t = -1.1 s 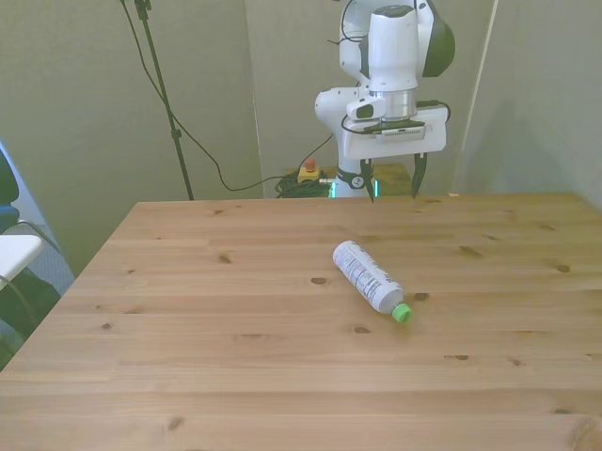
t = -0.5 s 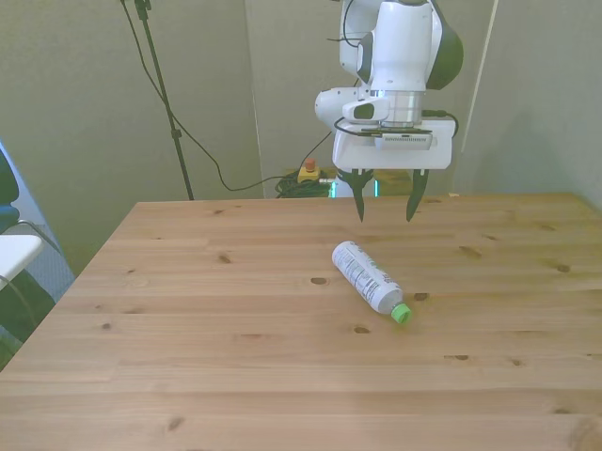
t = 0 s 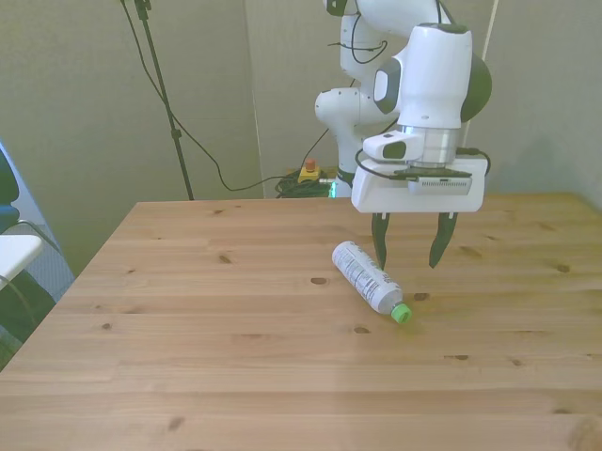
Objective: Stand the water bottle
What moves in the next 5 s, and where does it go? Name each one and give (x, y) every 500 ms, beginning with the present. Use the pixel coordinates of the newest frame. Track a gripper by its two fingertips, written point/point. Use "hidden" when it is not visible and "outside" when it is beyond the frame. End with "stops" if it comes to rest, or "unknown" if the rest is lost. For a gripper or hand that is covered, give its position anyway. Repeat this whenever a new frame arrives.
water bottle with green cap: (371, 280) (371, 280) (371, 280) (373, 278) (375, 276) (392, 269) (407, 265) (373, 280) (362, 293) (351, 306) (342, 317)
gripper: (383, 263)/(429, 262) (378, 306)/(423, 306) (375, 315)/(421, 316) (369, 311)/(406, 313) (365, 310)/(383, 310) (390, 289)/(404, 290) (402, 239)/(417, 241) (339, 238)/(354, 242) (319, 273)/(333, 279) (322, 279)/(335, 286) (323, 272)/(356, 287)

